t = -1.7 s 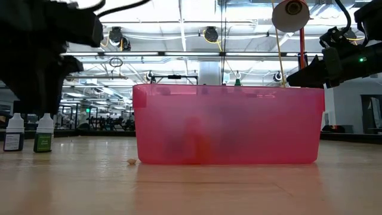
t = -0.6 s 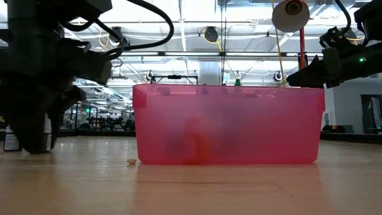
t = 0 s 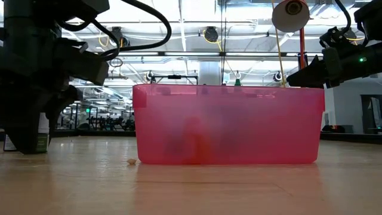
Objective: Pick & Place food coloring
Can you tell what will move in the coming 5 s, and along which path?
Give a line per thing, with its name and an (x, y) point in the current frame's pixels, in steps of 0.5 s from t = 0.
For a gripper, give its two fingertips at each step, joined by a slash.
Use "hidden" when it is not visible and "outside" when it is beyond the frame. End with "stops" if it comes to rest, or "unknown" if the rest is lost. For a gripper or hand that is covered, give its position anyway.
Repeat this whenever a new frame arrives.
green-label food coloring bottle: (41, 134) (63, 118) (133, 114) (215, 114) (244, 121) (238, 134) (242, 141) stops
robot's left gripper: (37, 156)/(23, 160) (52, 151)/(46, 153) (176, 45)/(175, 41) (254, 104)/(256, 104) (249, 131)/(251, 132) (241, 152)/(242, 153) (242, 152)/(245, 154) (281, 74)/(291, 54) (145, 4)/outside (56, 23)/(20, 5) (23, 86)/(9, 82)

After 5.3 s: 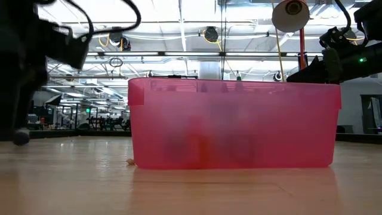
green-label food coloring bottle: (243, 142) (243, 142) (243, 142) (243, 142) (243, 142) (243, 142) (243, 142) (246, 142) (258, 143) stops
white-label dark food coloring bottle: (21, 136) (38, 138) (54, 140) (53, 140) (53, 140) (56, 140) (79, 139) (120, 120) (164, 49) (188, 40) (209, 45)
pink translucent plastic bin: (234, 124) (234, 124) (234, 124) (234, 124) (234, 124) (234, 124) (234, 124) (239, 124) (259, 124) stops
robot's left gripper: (17, 130)/(5, 134) (29, 119)/(20, 123) (35, 121)/(24, 130) (45, 134)/(31, 144) (52, 140)/(37, 150) (56, 145)/(40, 153) (91, 152)/(88, 154) (128, 132)/(127, 134) (172, 27)/(172, 25) (200, 16)/(202, 15) (216, 44)/(218, 43)
robot's right gripper: (290, 80)/(292, 82) (290, 81)/(292, 82) (290, 81)/(292, 82) (290, 81)/(292, 82) (289, 81)/(292, 82) (290, 81)/(292, 82) (289, 81)/(292, 82) (289, 79)/(292, 83) (288, 73)/(292, 81) (292, 47)/(286, 64) (304, 20)/(287, 42)

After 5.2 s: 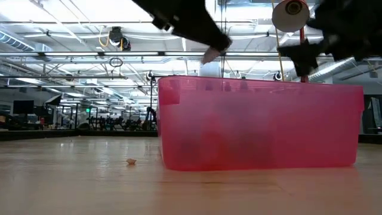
white-label dark food coloring bottle: (216, 50) (216, 56) (216, 63) (231, 49) (251, 30) (265, 17) (266, 15) (272, 29) (285, 35) (293, 35) (293, 34)
robot's left gripper: (227, 44)/(229, 44) (221, 66)/(223, 68) (228, 59)/(230, 60) (229, 59)/(231, 60) (260, 21)/(263, 20) (260, 16)/(263, 16) (258, 5)/(265, 5) outside outside (270, 20)/(288, 0) (285, 38)/(307, 19)
robot's right gripper: (303, 22)/(281, 43) (251, 49)/(236, 51) (243, 57)/(229, 58) (235, 63)/(226, 64) (232, 47)/(225, 52) (237, 35)/(231, 38) (241, 33)/(238, 34) (253, 55)/(251, 55) (283, 56)/(280, 57) stops

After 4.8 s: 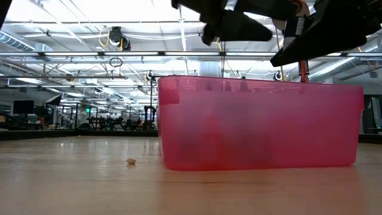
robot's left gripper: (275, 33)/(296, 13) (287, 35)/(307, 16) (296, 38)/(312, 24) outside outside outside outside outside outside outside outside
robot's right gripper: (282, 55)/(279, 56) (282, 55)/(279, 56) (282, 56)/(279, 57) (291, 67)/(280, 69) (283, 45)/(271, 50) outside outside outside outside outside outside

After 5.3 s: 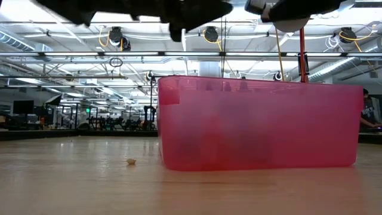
white-label dark food coloring bottle: (263, 8) (264, 16) (266, 23) (266, 28) (265, 28) hidden hidden hidden hidden hidden hidden
robot's left gripper: (233, 5)/outside (248, 13)/outside (257, 37)/(268, 26) (260, 34)/(270, 22) (258, 43)/(268, 29) (261, 35)/(264, 32) (258, 3)/outside outside outside outside outside
robot's right gripper: (273, 12)/(271, 13) (281, 32)/(279, 33) (280, 27)/(277, 27) (280, 33)/(277, 33) (279, 32)/(277, 32) (282, 33)/(275, 35) (293, 49)/(285, 52) outside outside outside outside

